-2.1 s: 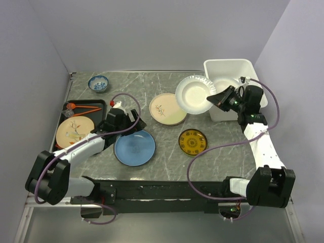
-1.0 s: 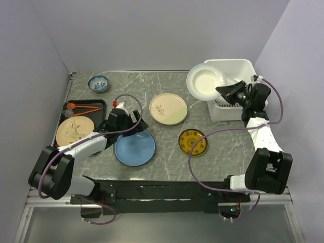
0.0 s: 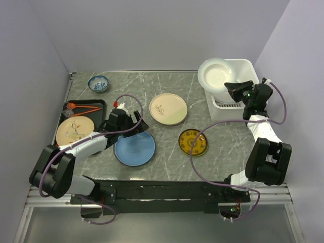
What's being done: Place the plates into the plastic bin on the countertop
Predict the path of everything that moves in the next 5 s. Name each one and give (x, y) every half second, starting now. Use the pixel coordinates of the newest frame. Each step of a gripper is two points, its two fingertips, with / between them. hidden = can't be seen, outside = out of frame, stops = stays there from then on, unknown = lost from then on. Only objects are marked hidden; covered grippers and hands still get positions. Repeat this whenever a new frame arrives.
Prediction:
white plate: (217, 75) (223, 76) (229, 78) (228, 79) (228, 82) (227, 87) (226, 88) (226, 88) (227, 91) stops
robot's right gripper: (226, 84)/(226, 84) (231, 85)/(231, 85) (237, 87)/(237, 87) (235, 87)/(235, 87) (233, 89)/(233, 89) (233, 94)/(233, 95) (231, 95)/(231, 96) (230, 93)/(232, 97) (234, 91)/(238, 101) (237, 88)/(242, 98) (233, 77)/(239, 86)

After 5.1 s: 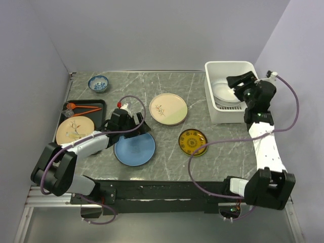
blue plate: (135, 148) (135, 148) (135, 148) (135, 148) (135, 148) (136, 147) (138, 146) (138, 146) (138, 146) (141, 146) (151, 144)
robot's left gripper: (137, 133)/(150, 129) (139, 133)/(152, 129) (135, 133)/(149, 128) (124, 133)/(138, 127) (113, 140)/(126, 131) (116, 143)/(127, 136) (119, 144)/(129, 138) (119, 144)/(129, 138) (118, 144)/(129, 137) (117, 141)/(130, 133) (118, 137)/(131, 130)
robot's right gripper: (228, 78)/(234, 86) (199, 102)/(207, 108) (177, 116)/(187, 119) (160, 130)/(168, 131) (152, 138)/(160, 139) (151, 139)/(158, 139) (152, 141)/(159, 142) (154, 145)/(156, 145) (155, 145)/(155, 145) (158, 143)/(158, 143) (170, 144)/(170, 144)

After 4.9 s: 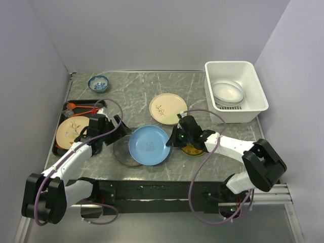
blue plate: (149, 145) (162, 140) (172, 133) (179, 123) (185, 112) (191, 101) (197, 93) (203, 87) (210, 81) (219, 76) (223, 76)
robot's left gripper: (118, 138)/(131, 130) (122, 136)/(134, 129) (125, 135)/(136, 128) (125, 135)/(137, 128) (124, 135)/(136, 129) (124, 136)/(136, 129) (128, 138)/(140, 132) (126, 137)/(139, 131) (127, 138)/(140, 132) stops
robot's right gripper: (167, 144)/(167, 144) (180, 141)/(180, 142) (190, 137)/(190, 137) (196, 124)/(196, 124) (199, 113)/(200, 113) (206, 109)/(206, 109) (213, 97)/(213, 97) (214, 96)/(215, 96) (224, 93)/(224, 93) (232, 89)/(232, 89) (234, 91)/(234, 91)

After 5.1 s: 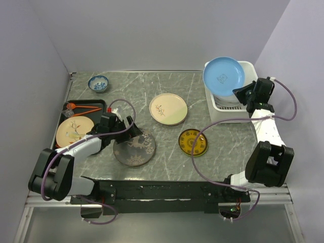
blue plate: (224, 76) (229, 76) (229, 81) (229, 86) (227, 90) stops
robot's left gripper: (129, 138)/(142, 133) (130, 137)/(143, 131) (132, 134)/(145, 129) (133, 135)/(146, 131) (133, 135)/(146, 131) (133, 135)/(146, 130) (132, 134)/(145, 129) (127, 133)/(140, 128) (119, 138)/(132, 130) (112, 147)/(125, 137) (110, 154)/(122, 144)
robot's right gripper: (235, 91)/(235, 91) (240, 92)/(240, 92) (241, 95)/(241, 95) (236, 100)/(236, 100) (236, 101)/(236, 102) (237, 88)/(242, 99) (231, 80)/(238, 91) (187, 86)/(198, 93) (161, 107)/(173, 111) (157, 120)/(169, 124) (154, 127)/(165, 130)

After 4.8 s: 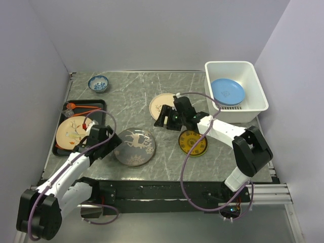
gray reindeer plate: (134, 147) (137, 145) (144, 139) (145, 139) (144, 140) (145, 141) (147, 141) (151, 141) (155, 140) (162, 136) (168, 125)
robot's left gripper: (108, 151)/(121, 141) (115, 150)/(124, 143) (127, 142)/(127, 141) (127, 141)/(127, 141) (125, 144)/(126, 143) (126, 145)/(127, 144) (125, 146)/(127, 144) (117, 149)/(129, 139) (118, 148)/(130, 138) (117, 146)/(129, 137) (120, 146)/(131, 137)
robot's right gripper: (155, 125)/(166, 128) (153, 134)/(164, 137) (155, 138)/(165, 141) (155, 138)/(163, 142) (157, 140)/(158, 141) (158, 144)/(159, 144) (159, 142)/(160, 143) (164, 142)/(164, 143) (169, 142)/(169, 142) (175, 139)/(176, 139) (182, 128)/(182, 128)

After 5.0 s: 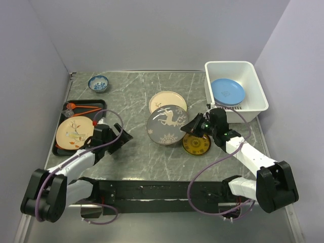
gray reindeer plate: (168, 125) (177, 113) (191, 105) (200, 100) (210, 93) (215, 89) (220, 88) (226, 85) (233, 84) (235, 81) (234, 76)
robot's left gripper: (120, 147)/(131, 137) (126, 140)/(137, 131) (124, 144)/(136, 135) (125, 145)/(136, 138) stops
robot's right gripper: (182, 128)/(182, 128) (190, 119)/(191, 120) (202, 112)/(202, 113) (211, 109)/(211, 109) (222, 102)/(222, 103) (225, 99)/(225, 100) (229, 98)/(229, 99) (234, 96)/(234, 97) (240, 96)/(240, 97) (242, 94)/(242, 94) (239, 88)/(239, 88)

